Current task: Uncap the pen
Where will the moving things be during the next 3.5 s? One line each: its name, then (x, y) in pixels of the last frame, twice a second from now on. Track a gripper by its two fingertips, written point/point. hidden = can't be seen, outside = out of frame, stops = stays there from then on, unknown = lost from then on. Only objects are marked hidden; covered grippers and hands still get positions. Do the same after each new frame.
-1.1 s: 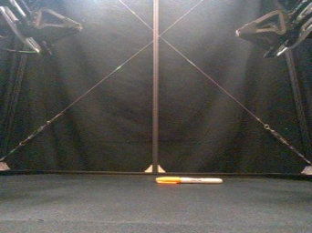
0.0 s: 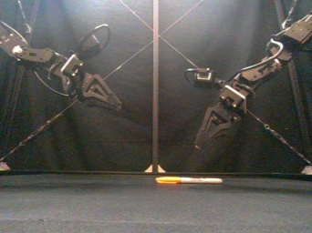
marker pen with orange cap: (189, 180) (189, 180) (182, 165) (171, 138) (160, 111) (159, 115) (158, 114) (154, 109)
robot's left gripper: (109, 102)/(109, 96) (120, 112)/(121, 105) (125, 112)/(127, 105) (126, 101)/(127, 92) (128, 108)/(129, 101) (132, 111)/(133, 104) (132, 109)/(133, 106) (121, 106)/(121, 102)
robot's right gripper: (196, 133)/(196, 137) (199, 160)/(201, 162) (204, 168)/(204, 168) (182, 111)/(182, 112) (178, 105)/(177, 106) (177, 108)/(176, 110) (176, 107)/(175, 109) (180, 107)/(179, 109)

